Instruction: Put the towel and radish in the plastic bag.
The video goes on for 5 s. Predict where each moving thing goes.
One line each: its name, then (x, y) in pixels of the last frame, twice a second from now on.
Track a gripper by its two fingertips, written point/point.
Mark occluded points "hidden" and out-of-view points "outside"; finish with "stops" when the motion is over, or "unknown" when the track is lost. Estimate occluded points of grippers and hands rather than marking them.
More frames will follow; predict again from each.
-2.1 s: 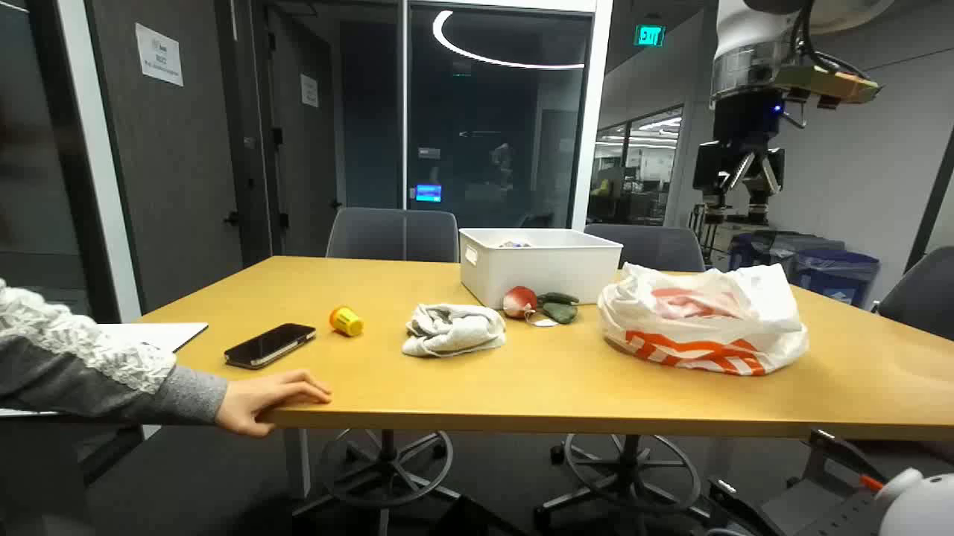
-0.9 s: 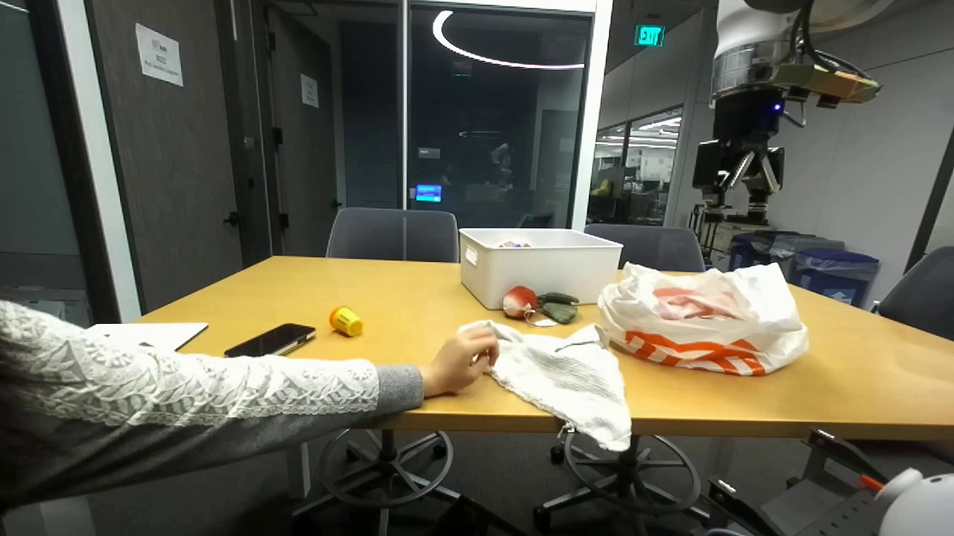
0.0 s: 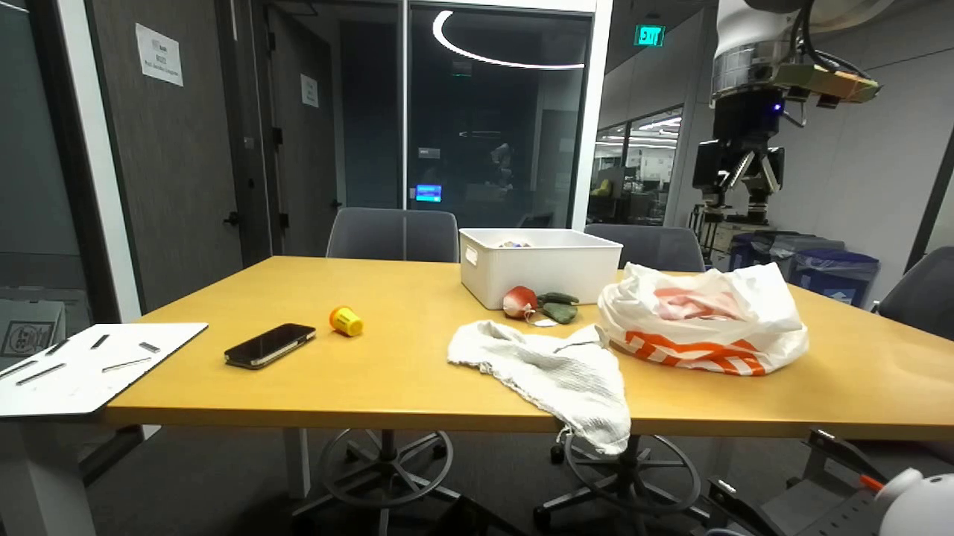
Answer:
white towel: (550, 377) (550, 377) (550, 377) (550, 377) (550, 377) (550, 377) (550, 377) (545, 369) (547, 349) (555, 347) (560, 363)
gripper: (756, 222)/(716, 224) (756, 223)/(716, 225) (665, 207)/(637, 221) (545, 244)/(526, 259) (500, 288)/(490, 300) (502, 285)/(494, 298) (508, 338)/(496, 350) (499, 347)/(492, 354) (515, 299)/(513, 300) (574, 291)/(573, 291) (578, 342)/(576, 342)

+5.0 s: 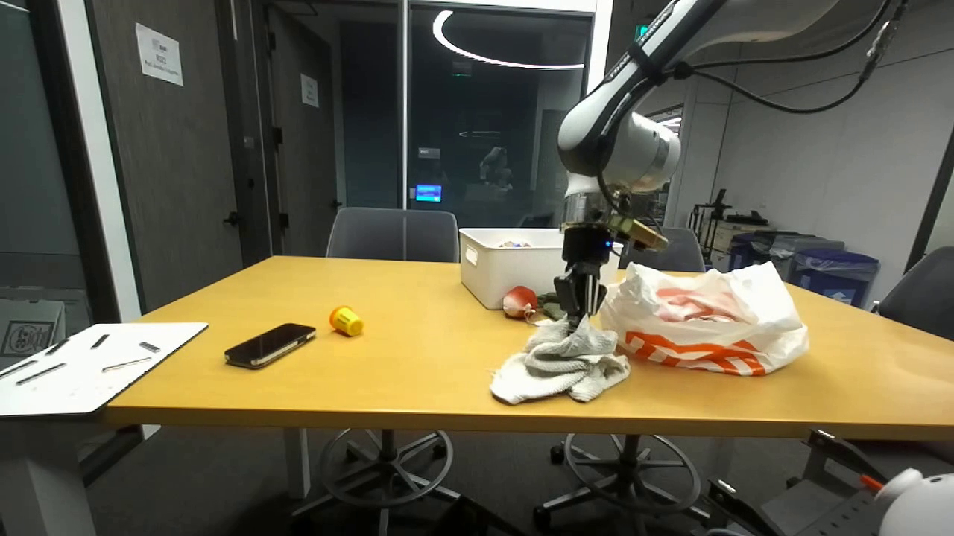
white towel: (560, 363) (561, 366) (562, 364) (563, 362) (564, 359) (557, 351) (550, 308) (590, 239) (651, 223) (705, 250) (720, 264)
gripper: (578, 342)/(576, 342) (574, 366)/(564, 365) (585, 342)/(557, 342) (593, 338)/(570, 352) (589, 360)/(567, 381) (581, 361)/(568, 372) (553, 324)/(550, 325) (594, 237)/(594, 238) (683, 209)/(682, 209) (756, 240)/(756, 241) (727, 263)/(726, 263)

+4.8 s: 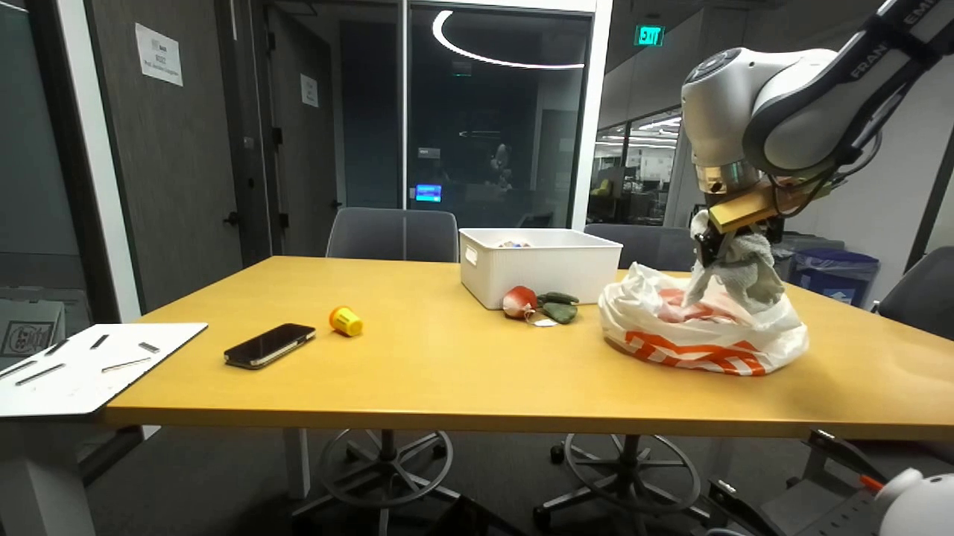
white towel: (736, 266) (696, 260) (684, 297) (692, 309) stops
red plush radish with green leaves: (540, 305) (540, 305) (540, 305) (540, 305) (540, 305) (540, 305) (540, 305) (541, 305) (543, 304) (545, 304) (556, 293)
gripper: (745, 265)/(744, 265) (703, 257)/(702, 258) (685, 309)/(685, 309) (702, 331)/(700, 332) (715, 310)/(685, 318) (714, 235)/(666, 255) (629, 218)/(588, 232) (553, 271)/(521, 281) (535, 302)/(512, 313) (528, 287)/(511, 298) (525, 304)/(519, 307)

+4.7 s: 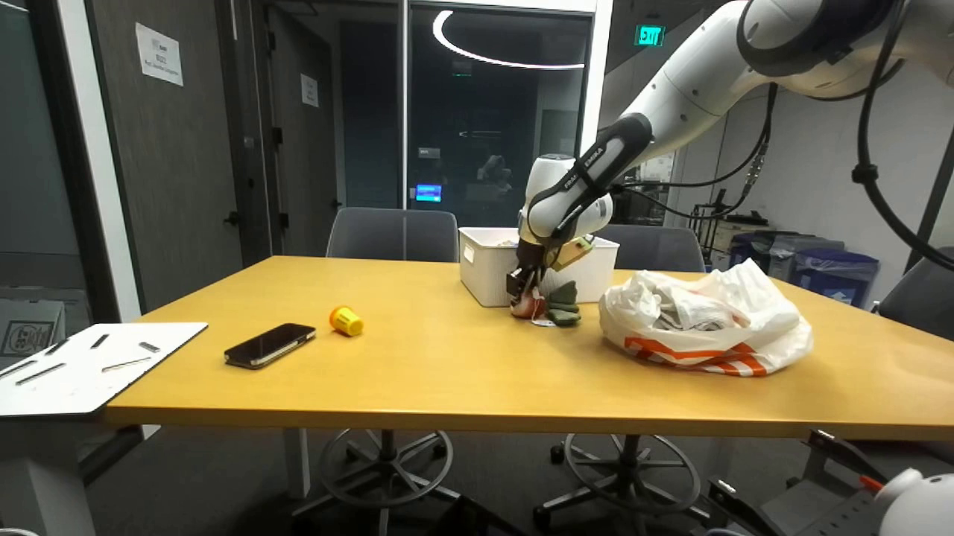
white towel: (690, 307) (690, 307) (690, 307) (690, 307) (690, 307) (690, 307) (690, 307) (690, 311) (693, 320) stops
red plush radish with green leaves: (546, 304) (566, 283) (586, 263) (610, 242) (683, 219) (733, 254) (727, 275) (710, 290) (706, 304) (713, 311) (713, 310)
gripper: (527, 298)/(515, 306) (526, 302)/(523, 304) (553, 275)/(550, 277) (589, 220)/(584, 222) (662, 191)/(656, 193) (712, 231)/(706, 233) (708, 253)/(702, 255) (668, 264)/(662, 264) (674, 304)/(668, 304) (672, 319)/(665, 318) (692, 296)/(659, 299)

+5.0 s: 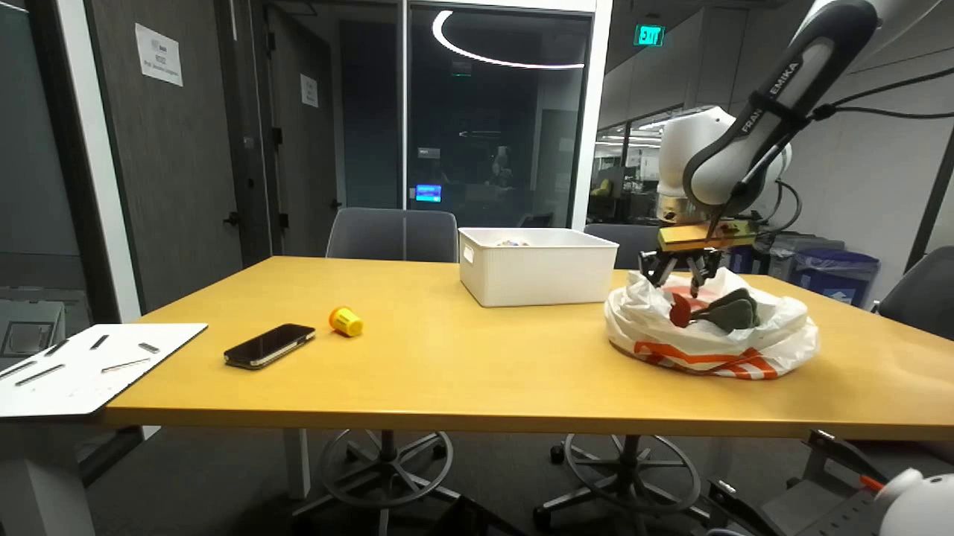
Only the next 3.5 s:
gripper: (692, 296)/(659, 299) (701, 259)/(655, 268) (658, 279)/(614, 280) (638, 301)/(616, 302) (622, 290)/(621, 290) (634, 247)/(632, 247) (642, 245)/(633, 247) (670, 241)/(635, 250)

